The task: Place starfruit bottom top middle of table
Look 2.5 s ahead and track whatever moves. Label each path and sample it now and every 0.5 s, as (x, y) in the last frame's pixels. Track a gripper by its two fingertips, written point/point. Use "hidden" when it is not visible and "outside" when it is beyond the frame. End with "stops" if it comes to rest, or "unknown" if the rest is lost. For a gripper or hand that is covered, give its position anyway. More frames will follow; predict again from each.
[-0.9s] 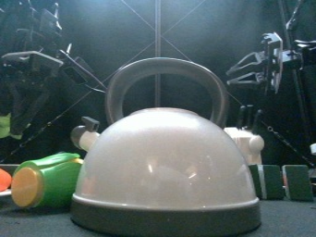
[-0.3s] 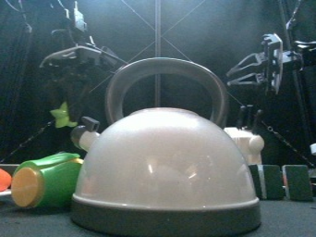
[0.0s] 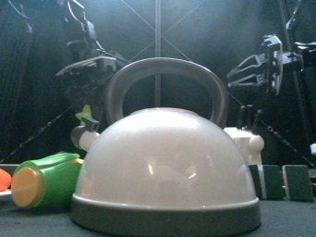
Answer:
left gripper: (85, 119)/(97, 121) (108, 146)/(121, 147) (123, 167)/(136, 168) (127, 179)/(140, 180) (125, 183)/(143, 184) (122, 183)/(146, 184)

